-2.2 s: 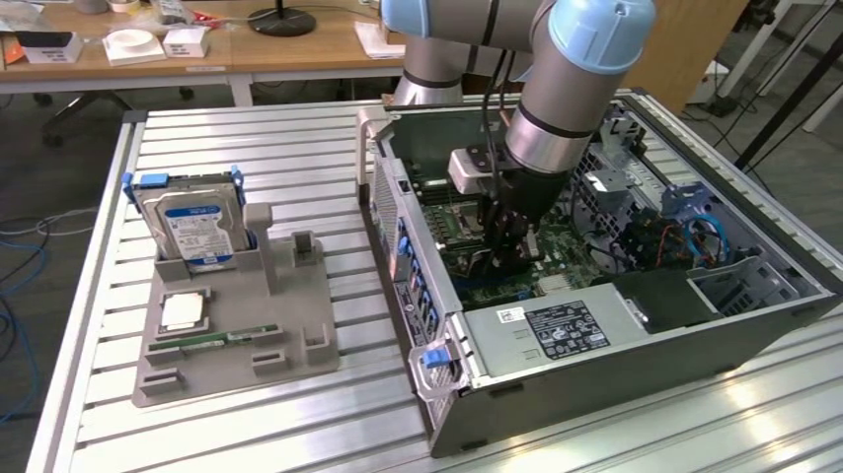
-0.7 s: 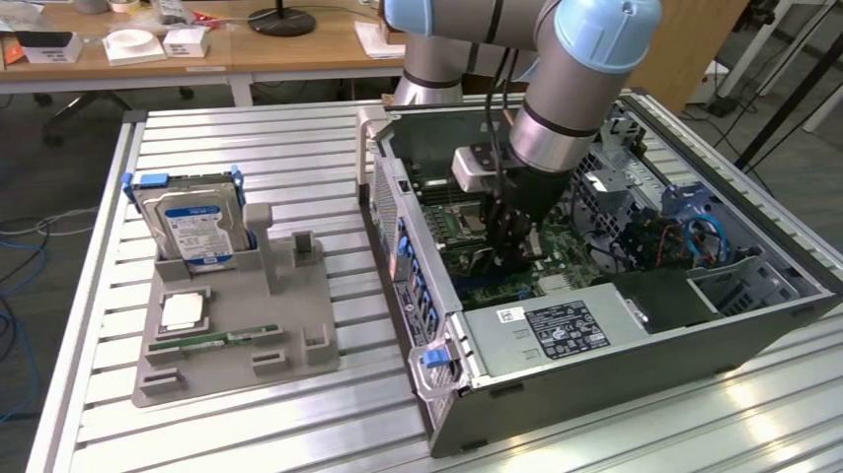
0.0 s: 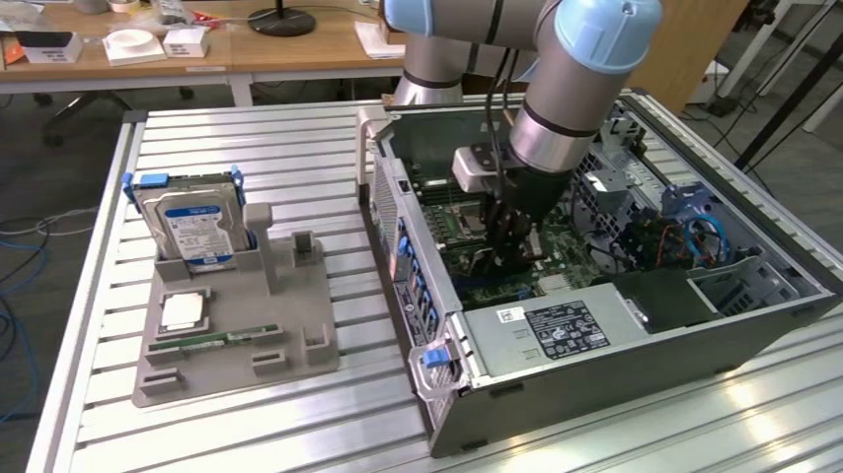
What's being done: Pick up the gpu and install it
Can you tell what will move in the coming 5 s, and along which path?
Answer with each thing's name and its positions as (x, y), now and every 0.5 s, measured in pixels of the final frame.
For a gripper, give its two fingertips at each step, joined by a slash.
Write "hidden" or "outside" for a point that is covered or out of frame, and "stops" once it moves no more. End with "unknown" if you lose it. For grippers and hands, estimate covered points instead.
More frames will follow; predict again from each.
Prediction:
gripper: (486, 261)/(491, 271) (485, 262)/(490, 272) (485, 264)/(489, 274) (485, 264)/(489, 274) (485, 264)/(489, 274) (484, 265)/(489, 275) (484, 265)/(489, 275) (483, 260)/(491, 278) (485, 252)/(494, 270) (489, 240)/(498, 258) (490, 236)/(499, 255)

